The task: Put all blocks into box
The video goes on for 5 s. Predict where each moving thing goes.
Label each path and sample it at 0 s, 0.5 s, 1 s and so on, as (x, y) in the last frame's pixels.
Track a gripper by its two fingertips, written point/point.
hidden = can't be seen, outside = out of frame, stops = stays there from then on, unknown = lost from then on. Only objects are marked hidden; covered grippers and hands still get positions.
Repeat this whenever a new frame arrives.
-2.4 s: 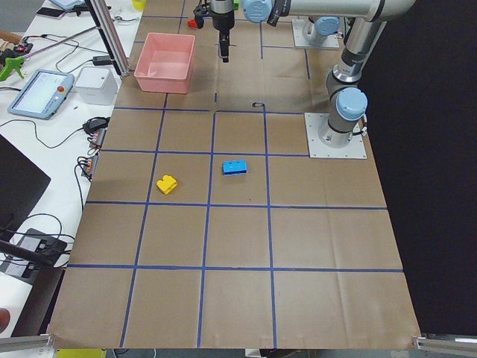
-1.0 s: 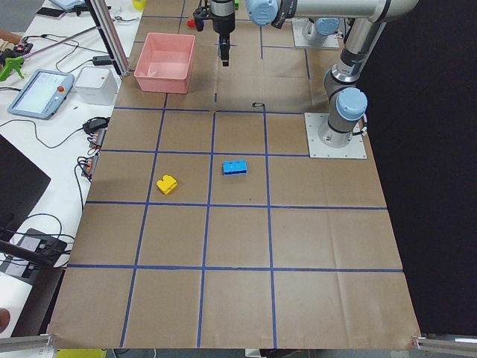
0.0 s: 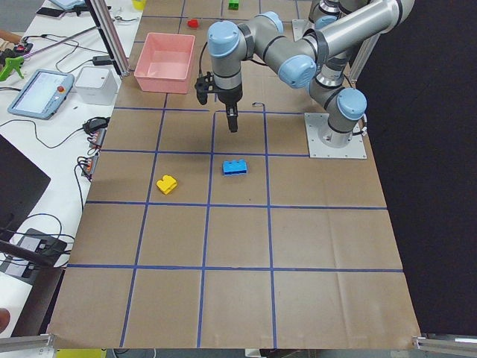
blue block: (235, 168) (235, 168) (235, 168) (235, 168) (235, 168) (235, 167) (236, 167) (230, 157) (217, 137) (200, 109) (183, 78)
robot's left gripper: (237, 141)/(235, 120) (236, 160)/(233, 142) (232, 172)/(227, 155) (229, 175)/(226, 159) (231, 176)/(228, 160) (232, 176)/(229, 161) (234, 172)/(233, 161) (231, 169)/(230, 157) (215, 148)/(215, 135) (190, 107)/(193, 95) (169, 56)/(173, 47)
robot's right gripper: outside outside outside outside outside outside outside (233, 2)/outside (233, 5)/outside stops

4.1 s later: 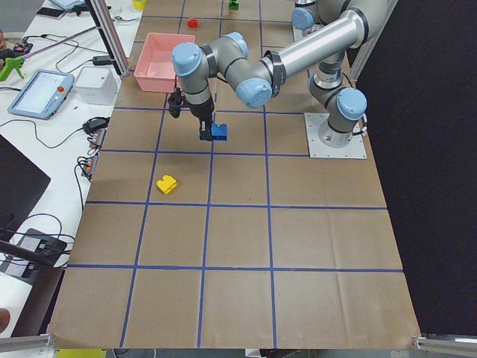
blue block: (214, 132) (196, 101) (179, 71) (166, 51) (166, 66) (166, 78) stops
green block: (233, 4) (232, 2) (232, 1) (231, 0) hidden hidden hidden (179, 34) (173, 36) (166, 39) (163, 47)
robot's left gripper: (211, 140)/(211, 127) (183, 94)/(187, 83) (167, 50)/(171, 41) (161, 60)/(164, 51) (160, 70)/(162, 61) (159, 55)/(161, 41) (163, 48)/(167, 34) (170, 85)/(174, 69) (175, 131)/(175, 112) (186, 166)/(172, 149) (179, 187)/(160, 175)
robot's right gripper: (233, 5)/outside (234, 6)/outside (233, 6)/(233, 0) outside outside outside (191, 18)/(192, 14) (182, 40)/(183, 38) (171, 46)/(172, 44) (165, 41)/(165, 39) (163, 40)/(164, 37)

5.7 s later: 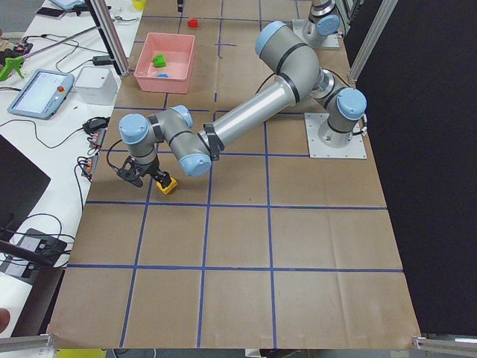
yellow block: (166, 184) (166, 184) (166, 184) (166, 184) (165, 184) (163, 182) (161, 177) (162, 150) (164, 124) (164, 104) (164, 86)
red block: (192, 23) (192, 23) (192, 23) (192, 23) (192, 23) (192, 23) (192, 22) (189, 12) (187, 2) (184, 20) (181, 47)
robot's left gripper: (165, 187)/(146, 176) (168, 186)/(150, 177) (175, 187)/(158, 178) (178, 187)/(161, 179) (177, 187)/(162, 180) (175, 186)/(163, 180) (170, 182)/(158, 174) (171, 156)/(162, 146) (168, 127)/(164, 115) (168, 96)/(167, 85) (170, 85)/(169, 75)
robot's right gripper: (180, 14)/(179, 7) (189, 2)/outside (197, 16)/(199, 7) (197, 25)/(199, 17) (192, 24)/(194, 16) (193, 26)/(194, 18) (195, 28)/(195, 22) (198, 25)/(198, 22) (191, 6)/(191, 3) (185, 20)/(185, 19) (172, 44)/(172, 45)

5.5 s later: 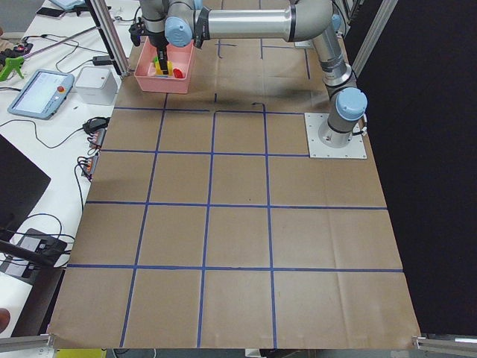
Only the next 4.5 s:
yellow block: (164, 68) (161, 60) (160, 57) (163, 62) (165, 66) stops
robot's left gripper: (167, 75)/(166, 65) (162, 58)/(161, 49) (159, 61)/(158, 52) (161, 60)/(160, 46) (177, 53)/(175, 40) (194, 53)/(193, 39) (213, 56)/(213, 41) (219, 55)/(219, 40) stops
robot's right gripper: (171, 40)/(172, 41) (185, 12)/(186, 9) outside outside outside outside stops

